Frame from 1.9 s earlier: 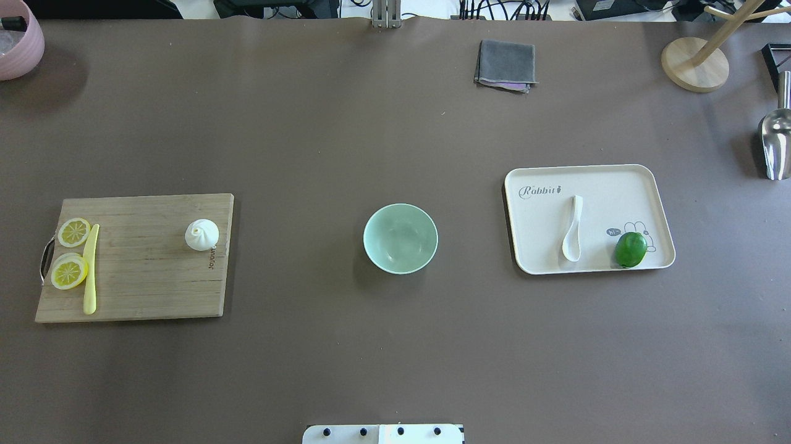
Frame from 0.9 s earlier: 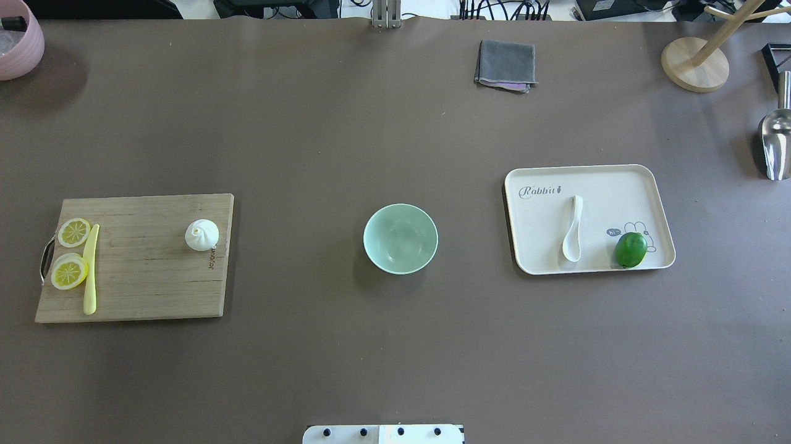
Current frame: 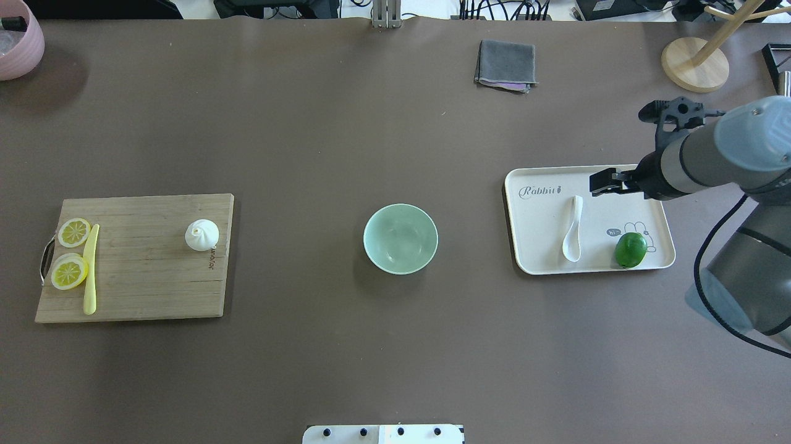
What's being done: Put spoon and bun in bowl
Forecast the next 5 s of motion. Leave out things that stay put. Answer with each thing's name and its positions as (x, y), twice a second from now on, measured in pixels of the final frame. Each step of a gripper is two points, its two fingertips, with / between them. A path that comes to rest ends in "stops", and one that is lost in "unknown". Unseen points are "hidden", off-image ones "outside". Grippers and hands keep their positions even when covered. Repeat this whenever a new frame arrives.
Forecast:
white ceramic spoon: (573, 231) (573, 231) (572, 230) (559, 229) (512, 218) (467, 210) (439, 221) (412, 232) stops
robot's left gripper: outside outside outside outside outside outside outside outside outside (7, 170)/(43, 181) (103, 202)/(142, 210)
robot's right gripper: (592, 192)/(640, 194) (551, 215)/(591, 221) (551, 217)/(574, 221) (557, 216)/(564, 218) (532, 203)/(535, 204) (464, 195)/(467, 197) (415, 215)/(418, 217) (409, 211)/(420, 219) (404, 178)/(444, 204) (469, 143)/(518, 160) (589, 126)/(642, 129)

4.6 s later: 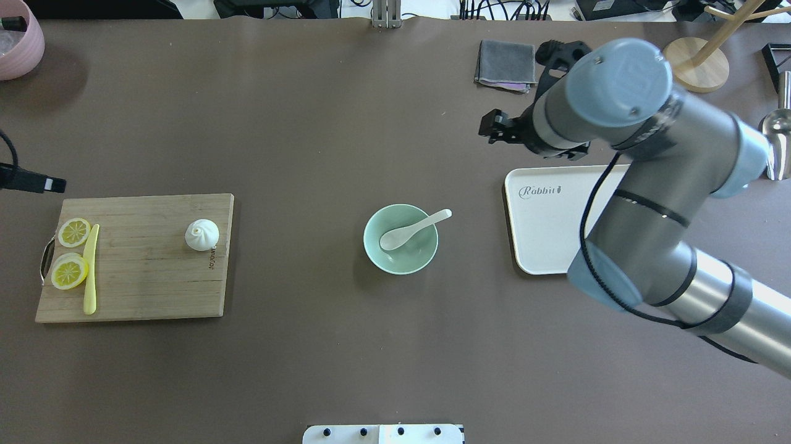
white steamed bun: (201, 234) (201, 234) (202, 234) (203, 233) (219, 226) (282, 219) (362, 226) (389, 238) stops
robot's left gripper: (24, 175)/(60, 186) (119, 208)/(158, 215) (170, 226)/(209, 235) (187, 230)/(214, 237) (209, 227)/(217, 229) (272, 213)/(279, 213) (375, 228)/(381, 227) (380, 232)/(407, 230) (347, 229)/(395, 226) (210, 185)/(260, 189) outside/(48, 168)
robot's right gripper: (487, 139)/(537, 154) (611, 125)/(664, 126) (714, 133)/(765, 126) (735, 139)/(785, 131) (739, 140)/(789, 132) (785, 157)/outside outside outside outside outside outside

